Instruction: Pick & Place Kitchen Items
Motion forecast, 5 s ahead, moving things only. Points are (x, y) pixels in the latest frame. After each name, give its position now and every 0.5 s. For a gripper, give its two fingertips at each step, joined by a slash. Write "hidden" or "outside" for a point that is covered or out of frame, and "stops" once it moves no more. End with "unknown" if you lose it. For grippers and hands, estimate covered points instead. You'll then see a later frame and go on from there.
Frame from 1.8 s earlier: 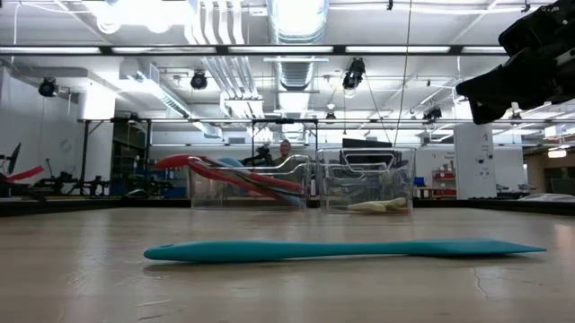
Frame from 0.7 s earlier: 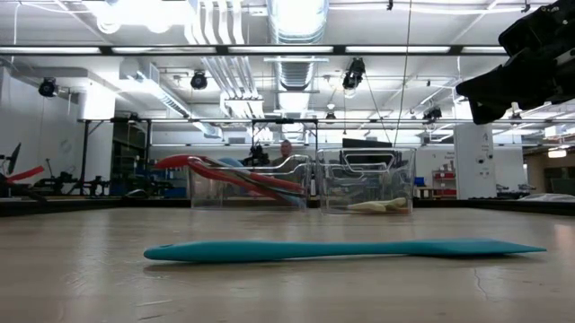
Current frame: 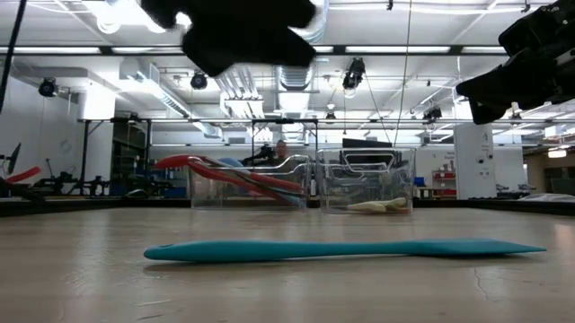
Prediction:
teal silicone spatula: (345, 249) (345, 249) (345, 249) (348, 240) (314, 229) (146, 119) hidden hidden hidden hidden hidden
robot's left gripper: (311, 38)/outside (449, 140)/(511, 131) (447, 205)/(505, 222) (441, 236)/(470, 246) (452, 233)/(464, 237) (254, 131)/(233, 129) outside outside outside outside (151, 35)/(149, 34)

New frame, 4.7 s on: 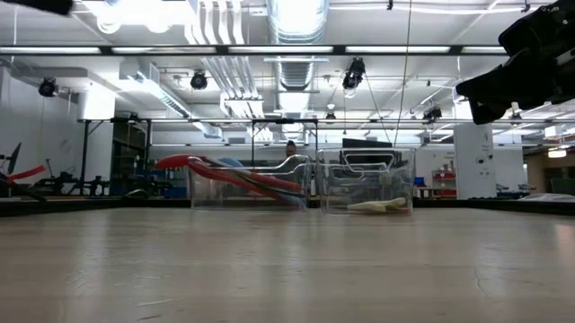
robot's left gripper: outside (201, 81)/(200, 81) (178, 93)/(178, 93) (150, 75)/(150, 74) (134, 64)/(133, 64) (115, 48)/(115, 47) (117, 66)/(115, 66) stops
robot's right gripper: (457, 91)/(457, 91) (457, 91)/(457, 91) (457, 91)/(457, 91) (457, 91)/(457, 91) (457, 91)/(457, 91) (457, 91)/(457, 91) (453, 67)/(453, 67) (453, 70)/(453, 70) (465, 45)/(464, 46) (469, 69)/(469, 69) (469, 69)/(469, 69)

